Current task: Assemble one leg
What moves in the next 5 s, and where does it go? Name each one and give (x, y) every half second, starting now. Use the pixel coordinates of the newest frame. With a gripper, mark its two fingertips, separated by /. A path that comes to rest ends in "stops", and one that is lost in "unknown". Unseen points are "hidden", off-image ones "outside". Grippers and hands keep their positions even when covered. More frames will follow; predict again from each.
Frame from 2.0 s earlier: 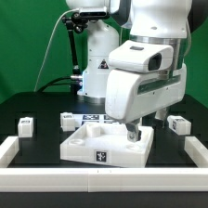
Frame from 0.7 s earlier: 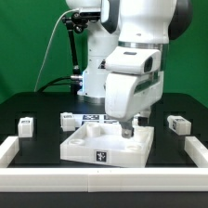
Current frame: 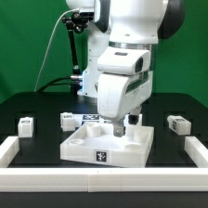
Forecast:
white square tabletop: (109, 144) (109, 144) (109, 144) (109, 144) (109, 144) (109, 144) (108, 144) (109, 144) (116, 146) (126, 148) (139, 151)
gripper: (120, 134)/(131, 124) (117, 125)/(126, 114) (115, 128)/(123, 118) (121, 130)/(129, 120) (123, 138)/(130, 128) (123, 139)/(129, 131) (126, 135)/(126, 134) (126, 135)/(127, 134) (126, 136)/(126, 135) (127, 137)/(127, 136) (138, 141)/(137, 140)

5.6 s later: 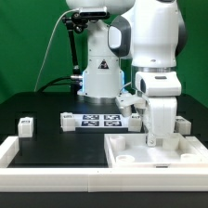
gripper: (151, 145)/(150, 144) (154, 145)/(154, 144) (155, 148)/(153, 142) (156, 151)/(152, 139) (157, 130)/(154, 121) (154, 122)/(154, 114) (150, 121)/(169, 116) (169, 118)/(195, 115) (166, 119)/(193, 116) (167, 116)/(194, 114) (166, 120)/(192, 119)

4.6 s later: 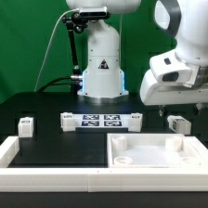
white table leg with tags: (179, 124) (179, 124) (179, 124) (178, 124) (177, 124) (175, 113) (174, 101) (176, 100) (176, 95) (181, 102) (184, 105)
gripper: (167, 117)/(193, 115) (166, 121)/(191, 120) (165, 125)/(190, 123) (166, 126)/(186, 125) (170, 126)/(181, 125) (168, 119)/(179, 118) (166, 101)/(178, 100) (169, 103)/(181, 102) (168, 99)/(181, 98) (171, 106)/(185, 104) (175, 109)/(189, 108)

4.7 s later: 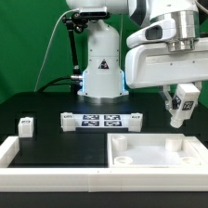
white table leg with tags: (184, 104) (184, 105) (197, 116) (197, 118) (193, 126) (193, 132) (193, 139) (193, 142) stops
gripper: (175, 109)/(189, 107) (175, 110)/(189, 108) (185, 119)/(200, 117) (187, 124)/(202, 123) (183, 130)/(199, 129) (186, 139)/(201, 137) (185, 146)/(200, 144) (178, 147)/(206, 144) (175, 148)/outside (176, 136)/outside (180, 139)/outside

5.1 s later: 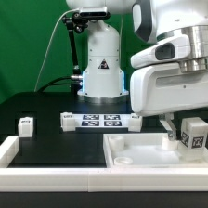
gripper: (179, 140)/outside (181, 137)/outside (187, 137)/(206, 131) (187, 137)/(204, 134) (183, 136)/(202, 136) (188, 135)/(203, 138) (182, 132)/outside (181, 133)/outside (181, 139)/outside (188, 138)/outside (189, 138)/(205, 135)

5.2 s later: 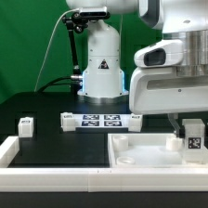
gripper: (185, 138)/(204, 137) (182, 137)/(199, 140) (184, 135)/(194, 140) (182, 134)/(200, 143) (176, 133)/outside (179, 133)/outside (178, 136)/outside (187, 135)/(204, 134) (186, 135)/(204, 137) (188, 134)/(200, 138) (192, 134)/(197, 139)

